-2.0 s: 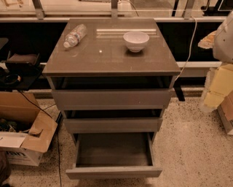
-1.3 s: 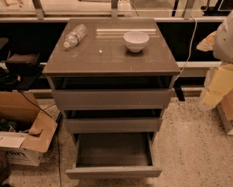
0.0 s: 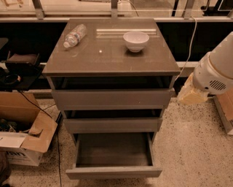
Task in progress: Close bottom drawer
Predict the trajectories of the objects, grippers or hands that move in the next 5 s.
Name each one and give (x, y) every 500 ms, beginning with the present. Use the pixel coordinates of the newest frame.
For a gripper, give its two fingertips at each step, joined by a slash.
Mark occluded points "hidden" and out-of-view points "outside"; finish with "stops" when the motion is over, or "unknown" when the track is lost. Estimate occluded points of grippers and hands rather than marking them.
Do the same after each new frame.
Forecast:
robot gripper with yellow fingers: (179, 96)/(180, 101) (175, 106)/(177, 111) (166, 123)/(168, 129) (167, 125)/(169, 130) (164, 131)/(166, 137) (160, 140)/(161, 145) (155, 144)/(157, 148) (156, 145)/(158, 150) (154, 151)/(156, 156) (151, 158)/(152, 162) (147, 162)/(149, 165)

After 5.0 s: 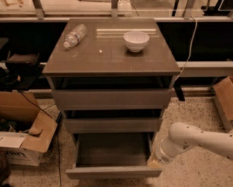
gray drawer: (114, 156) (114, 156) (114, 156) (114, 156) (114, 156) (114, 156) (114, 156) (114, 155) (114, 153) (114, 153) (114, 151)
robot gripper with yellow fingers: (147, 162)/(149, 165) (149, 163)/(151, 167) (148, 162)/(150, 166) (147, 165)/(148, 168) (146, 167)/(148, 171) (144, 171)/(145, 174) (141, 174)/(142, 178) (139, 174)/(140, 178) (138, 173)/(139, 176) (138, 172)/(139, 175) (137, 170)/(138, 173)

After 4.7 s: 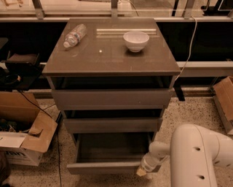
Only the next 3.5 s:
gray drawer: (114, 152) (114, 150) (114, 147) (114, 144) (114, 141) stops
robot gripper with yellow fingers: (137, 171)/(138, 174) (136, 170)/(138, 173) (135, 166)/(136, 169) (132, 162)/(133, 165) (130, 157)/(131, 160) (129, 157)/(130, 161) stops

